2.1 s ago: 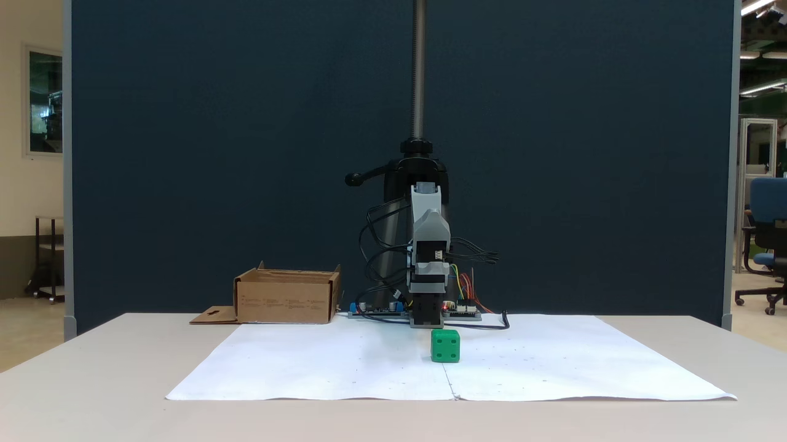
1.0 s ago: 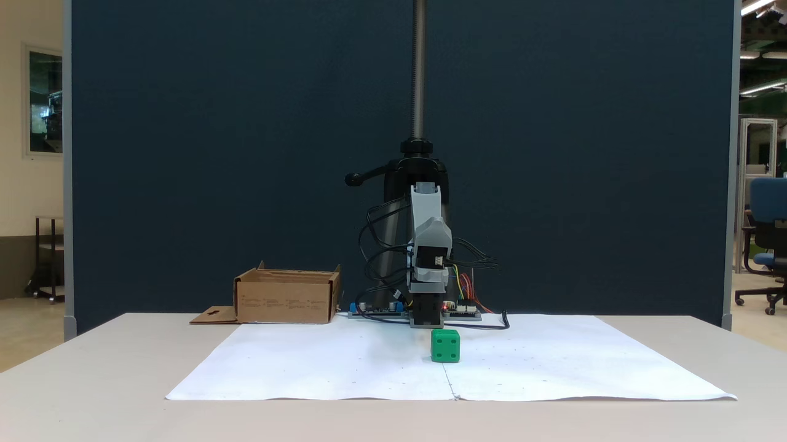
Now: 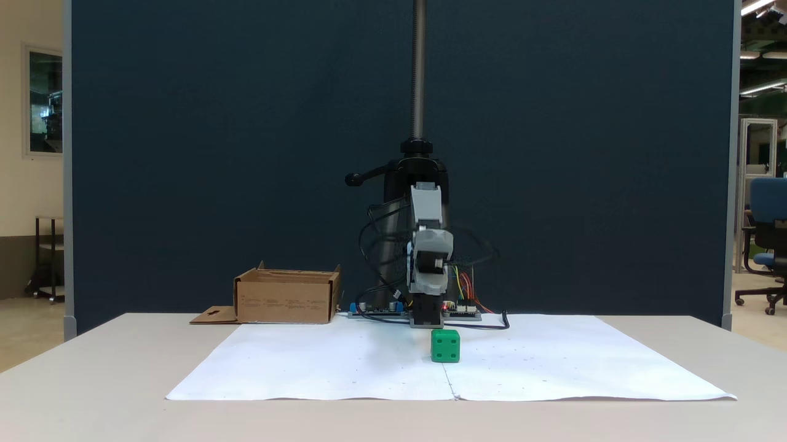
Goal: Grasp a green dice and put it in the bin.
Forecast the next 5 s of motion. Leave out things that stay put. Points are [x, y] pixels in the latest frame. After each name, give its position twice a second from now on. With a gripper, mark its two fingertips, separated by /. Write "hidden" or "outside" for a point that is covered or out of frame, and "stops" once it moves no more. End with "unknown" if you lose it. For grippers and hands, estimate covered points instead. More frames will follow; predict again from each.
gripper: [442, 219]/[440, 259] [436, 224]/[434, 259] [440, 271]/[440, 284] [449, 288]/[446, 296] [455, 317]/[451, 317] [456, 327]/[453, 324] [456, 333]/[455, 329] [455, 348]/[455, 341] [452, 361]/[453, 351] [453, 368]/[453, 357] [453, 374]/[454, 363]

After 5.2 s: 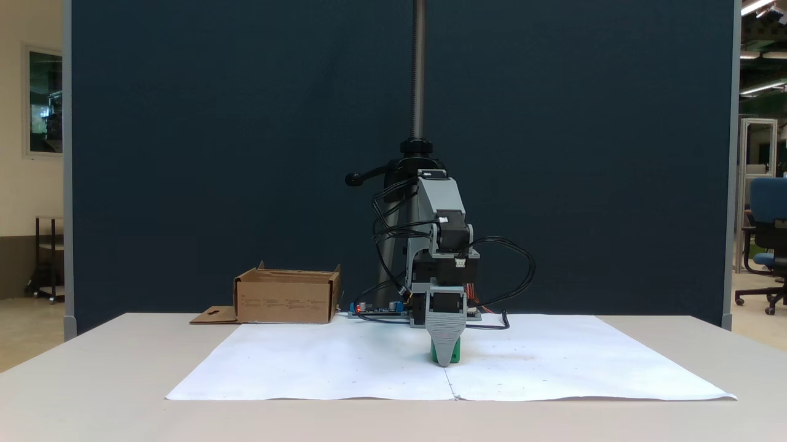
green dice: [445, 345] [445, 345] [445, 346] [445, 346] [413, 322] [311, 277] [256, 250] [260, 250] hidden hidden hidden
gripper: [453, 374]/[454, 364] [452, 377]/[453, 366] [451, 374]/[452, 367] [448, 373]/[449, 367] [398, 337]/[406, 338] [258, 264]/[275, 278] [215, 237]/[229, 250] [237, 242]/[251, 253] [251, 253]/[265, 261] [254, 265]/[268, 272] [249, 263]/[276, 273]

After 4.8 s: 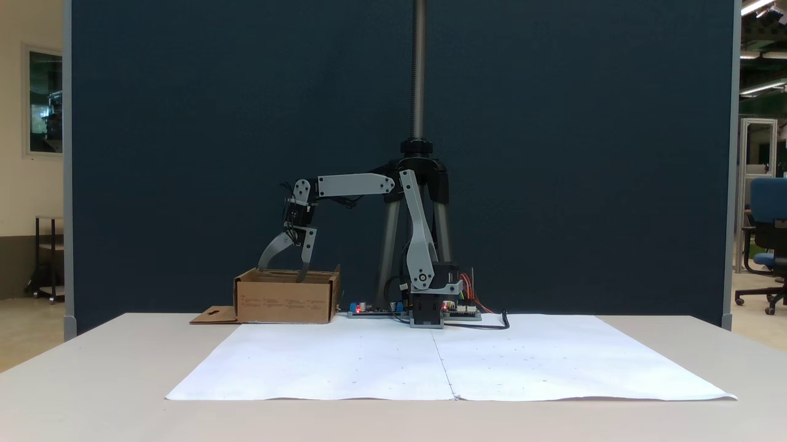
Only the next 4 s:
gripper: [250, 263]/[276, 273] [225, 249]/[250, 264] [211, 164]/[226, 200] [345, 114]/[348, 161] [443, 188]/[440, 232] [445, 230]/[442, 270] [442, 236]/[440, 276] [440, 193]/[439, 230] [440, 190]/[439, 227]

